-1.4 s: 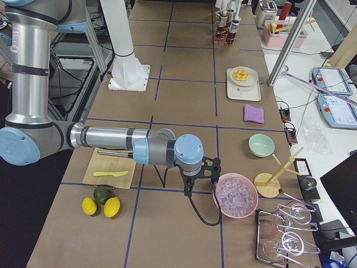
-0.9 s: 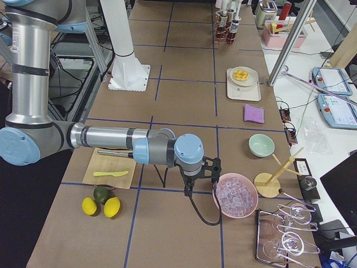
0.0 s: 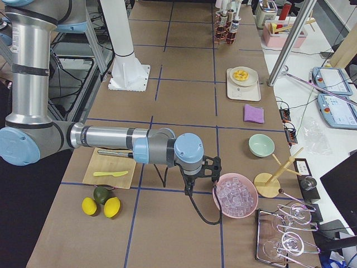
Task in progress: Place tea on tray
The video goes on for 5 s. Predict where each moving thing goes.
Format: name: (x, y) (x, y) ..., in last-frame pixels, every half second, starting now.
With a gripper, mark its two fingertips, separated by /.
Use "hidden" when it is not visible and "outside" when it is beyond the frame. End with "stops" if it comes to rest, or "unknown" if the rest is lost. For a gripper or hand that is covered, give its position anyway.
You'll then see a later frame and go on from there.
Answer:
robot's left gripper: outside outside outside outside outside (209, 1)/(208, 7) (216, 2)/(216, 7) (219, 6)/(219, 11) (220, 10)/(220, 15) (222, 12)/(222, 16) (223, 12)/(222, 16)
robot's right gripper: (193, 169)/(191, 190) (193, 169)/(191, 190) (193, 169)/(191, 189) (194, 168)/(191, 189) (195, 165)/(193, 186) (200, 160)/(199, 181) (200, 160)/(199, 180) (200, 158)/(200, 179) stops

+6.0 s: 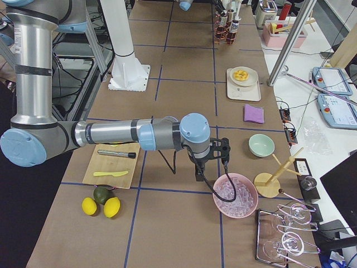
dark tea bottle with white cap: (221, 27) (221, 27) (221, 27) (221, 26) (221, 24) (222, 21) (222, 17) (223, 12) (221, 10) (218, 7) (212, 21)
robot's left gripper: (224, 11)/(224, 15) (224, 11)/(224, 16) (225, 11)/(225, 15) (225, 12)/(225, 15) (226, 9)/(226, 12) (226, 7)/(227, 9) (226, 4)/(226, 6) (227, 0)/(227, 2) outside outside (219, 8)/(220, 10)

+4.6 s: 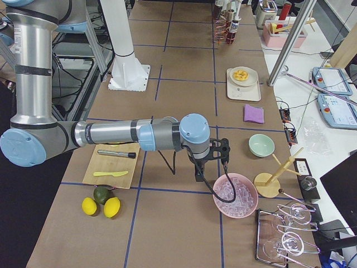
dark tea bottle with white cap: (218, 7) (212, 23) (205, 39) (199, 55) (197, 67) (196, 71) (195, 71) (195, 71) hidden hidden (195, 71)
robot's left gripper: outside (219, 10)/(219, 12) (210, 28)/(210, 30) (204, 44)/(204, 47) (202, 56)/(202, 59) (203, 57)/(202, 60) (202, 52)/(200, 59) (204, 44)/(202, 50) (206, 30)/(204, 35) (197, 21)/(195, 27) (196, 13)/(193, 20)
robot's right gripper: (202, 156)/(201, 177) (201, 156)/(201, 176) (200, 156)/(201, 177) (200, 157)/(200, 177) (200, 157)/(200, 177) (200, 156)/(200, 177) (200, 155)/(200, 176) (202, 149)/(203, 169) (209, 124)/(211, 143) (212, 93)/(212, 110) (213, 67)/(212, 82)

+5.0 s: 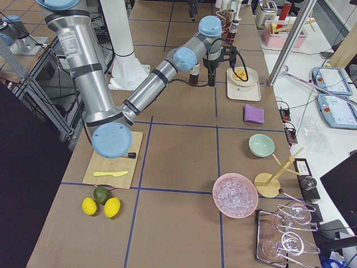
robot's left gripper: (196, 14)/(193, 21) (197, 8)/(194, 14) (199, 6)/(196, 12) stops
robot's right gripper: (213, 68)/(212, 83) (206, 53)/(205, 66) (199, 45)/(197, 56) (194, 49)/(192, 58) (194, 54)/(193, 62) (195, 57)/(194, 63) (195, 58)/(194, 64) stops

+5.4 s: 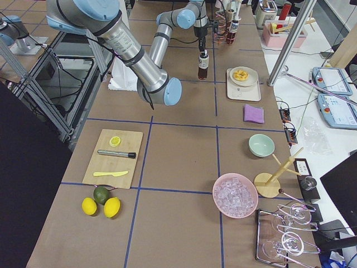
dark tea bottle with white cap: (203, 65) (220, 65) (234, 67) (241, 74) (247, 79) stops
robot's left gripper: (200, 5)/(197, 11) (200, 5)/(197, 11) (200, 4)/(197, 10) (200, 3)/(197, 9) (200, 3)/(197, 9) (200, 3)/(198, 9) (200, 3)/(198, 9) (200, 3)/(198, 9) (200, 2)/(197, 9) outside/(197, 3) outside
robot's right gripper: (203, 53)/(202, 56) (225, 50)/(225, 53) (245, 57)/(245, 60) (249, 64)/(250, 67) (250, 67)/(251, 70) (250, 68)/(250, 71) (250, 68)/(250, 72) (250, 61)/(252, 71) (239, 60)/(242, 71) (226, 82)/(230, 93) (222, 106)/(227, 120)

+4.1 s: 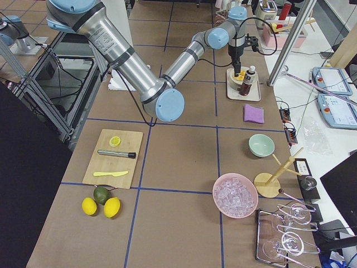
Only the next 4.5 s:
robot's left gripper: (200, 2)/(197, 8) outside/(197, 1) outside stops
robot's right gripper: (235, 65)/(237, 75) (224, 87)/(228, 99) (220, 112)/(226, 127) (206, 141)/(210, 160) (197, 162)/(197, 181) (194, 173)/(193, 193) (196, 177)/(196, 198) stops

